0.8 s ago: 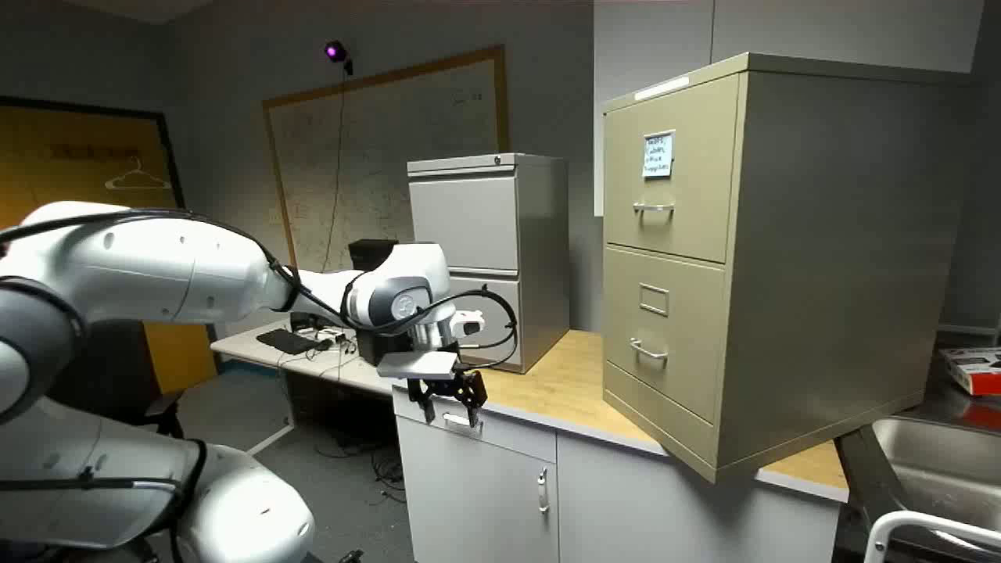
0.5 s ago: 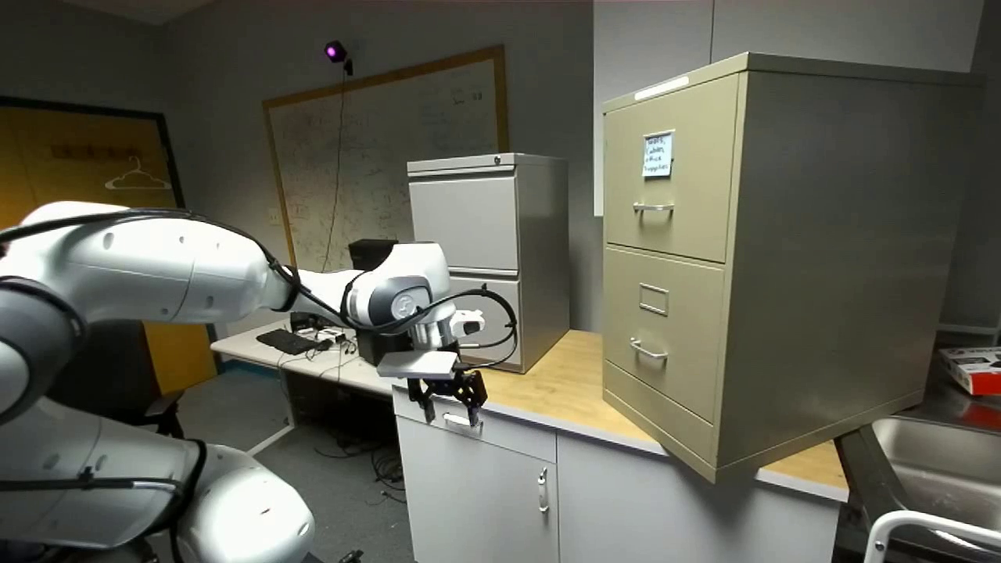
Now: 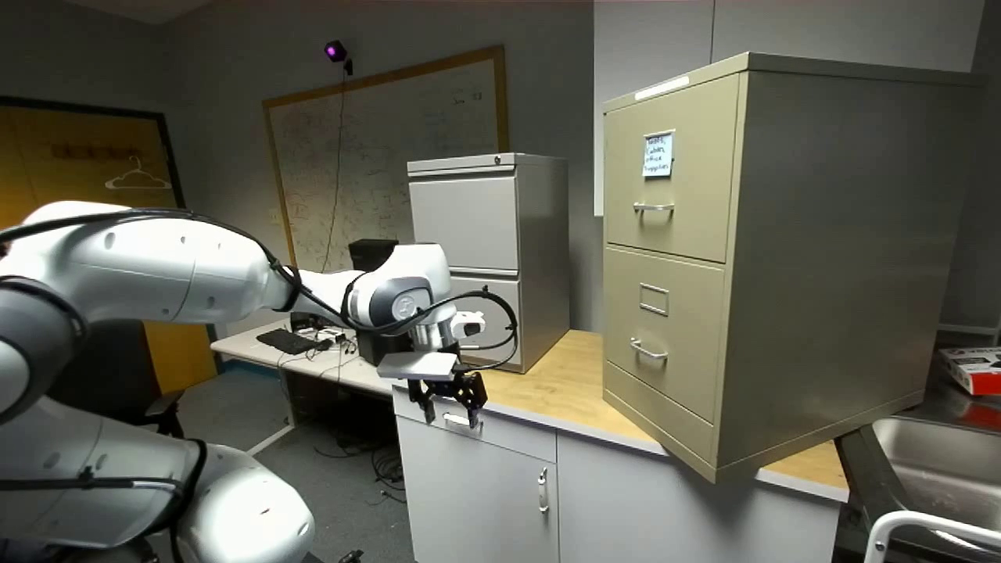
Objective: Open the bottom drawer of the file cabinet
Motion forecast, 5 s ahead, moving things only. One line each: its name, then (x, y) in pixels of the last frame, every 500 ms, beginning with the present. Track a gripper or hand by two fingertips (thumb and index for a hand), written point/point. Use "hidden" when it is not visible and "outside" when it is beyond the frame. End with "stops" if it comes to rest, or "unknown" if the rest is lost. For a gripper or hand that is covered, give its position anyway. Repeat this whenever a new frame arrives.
human hand: outside outside outside (55, 447)/(48, 460) (60, 446)/(54, 459) (65, 445)/(60, 458) (70, 444)/(65, 457) (70, 447)/(64, 461) (61, 454)/(53, 468) (46, 461)/(39, 475) (30, 468)/(25, 483)
gripper: (474, 424)/(434, 420) (498, 425)/(460, 414) (549, 388)/(513, 369) (586, 362)/(559, 331) (615, 364)/(603, 325) (640, 370)/(635, 329) (649, 375)/(648, 341) (650, 366)/(651, 354) (654, 363)/(652, 358) (651, 365)/(649, 360) (630, 372)/(628, 367)

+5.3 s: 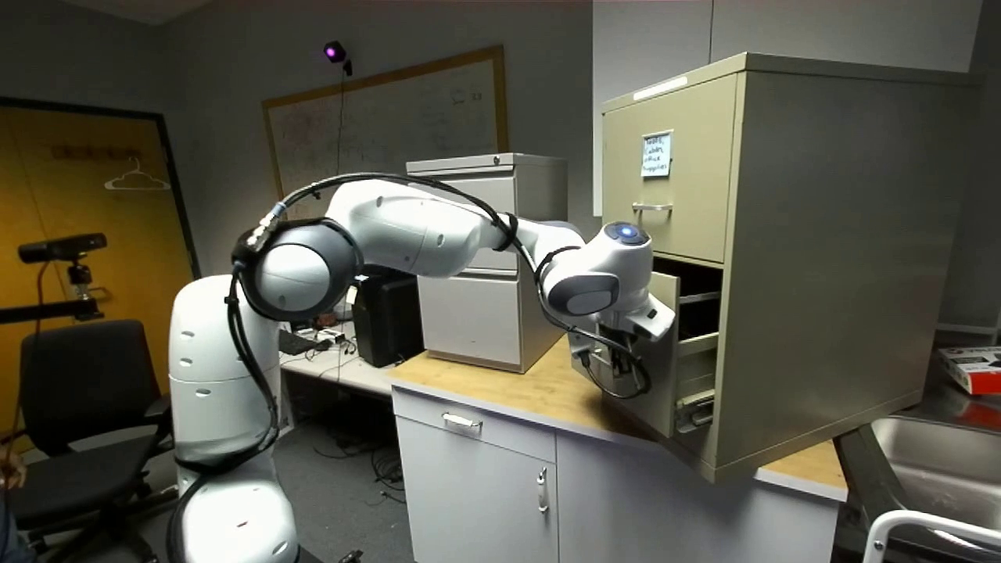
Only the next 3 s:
beige file cabinet drawer: (648, 347) (633, 352) (618, 358) (607, 361) (600, 363) stops
gripper: (617, 375)/(616, 370) (586, 384)/(585, 378) (547, 394)/(546, 387) (510, 419)/(507, 397) (515, 435)/(505, 397) (520, 428)/(505, 396) (522, 417)/(504, 395)

